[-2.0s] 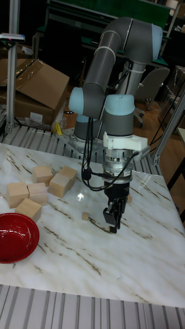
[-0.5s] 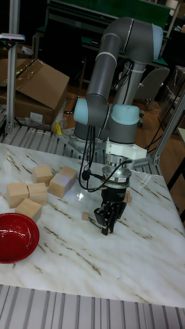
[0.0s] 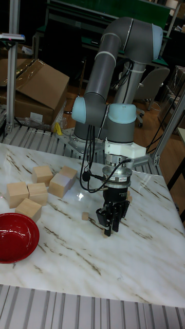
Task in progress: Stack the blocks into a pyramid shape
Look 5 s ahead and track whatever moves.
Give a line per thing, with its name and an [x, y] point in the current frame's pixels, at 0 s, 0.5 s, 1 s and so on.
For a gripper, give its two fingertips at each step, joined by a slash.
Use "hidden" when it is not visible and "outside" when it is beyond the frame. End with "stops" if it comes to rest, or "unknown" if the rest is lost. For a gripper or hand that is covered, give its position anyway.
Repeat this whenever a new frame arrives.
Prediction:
black two-finger gripper: [108, 235]/[115, 231] [106, 237]/[114, 232] [108, 237]/[117, 232] [110, 238]/[119, 233] [105, 234]/[115, 232] [102, 231]/[112, 230] [102, 231]/[113, 230] [103, 231]/[113, 230] [103, 232]/[113, 231] [102, 232]/[112, 231] [101, 232]/[111, 230]

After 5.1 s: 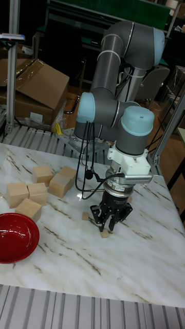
small wooden cube: [104, 234] [106, 234] [106, 234] [106, 233] [105, 233] [105, 233] [110, 228] [114, 223] [117, 219] hidden hidden
black two-finger gripper: [101, 232]/[111, 230] [101, 237]/[111, 236] [102, 238]/[111, 237] [102, 236]/[111, 236] [102, 235]/[111, 235] [101, 235]/[110, 234] [106, 230]/[114, 229] [110, 226]/[118, 224] [113, 222]/[121, 220] [105, 220]/[110, 216] [97, 218]/[99, 213]

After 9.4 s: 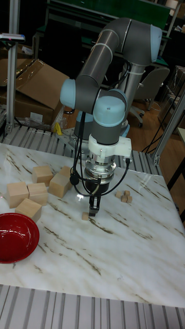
small wooden cube: [85, 216] [85, 216] [85, 216] [83, 216] [82, 217] stops
black two-finger gripper: [92, 216]/[92, 211] [91, 216]/[92, 211] [90, 217]/[91, 212] [89, 218]/[90, 213] [88, 219]/[89, 214] [90, 219]/[91, 214] [92, 219]/[92, 214] [91, 219]/[91, 214] [89, 219]/[90, 214] [88, 219]/[89, 214] [88, 219]/[89, 214]

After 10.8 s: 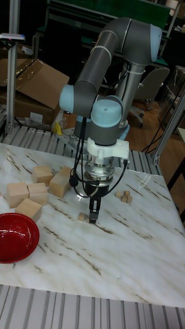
small wooden cube: [90, 219] [90, 219] [89, 219] [88, 218] [87, 218] stops
black two-finger gripper: [92, 223]/[93, 217] [92, 223]/[93, 217] [91, 223]/[92, 217] [90, 222]/[91, 217] [89, 221]/[90, 216] [89, 222]/[90, 215] [89, 222]/[89, 215] [88, 222]/[89, 214] [88, 222]/[88, 214] [85, 222]/[86, 214] [83, 222]/[84, 214]

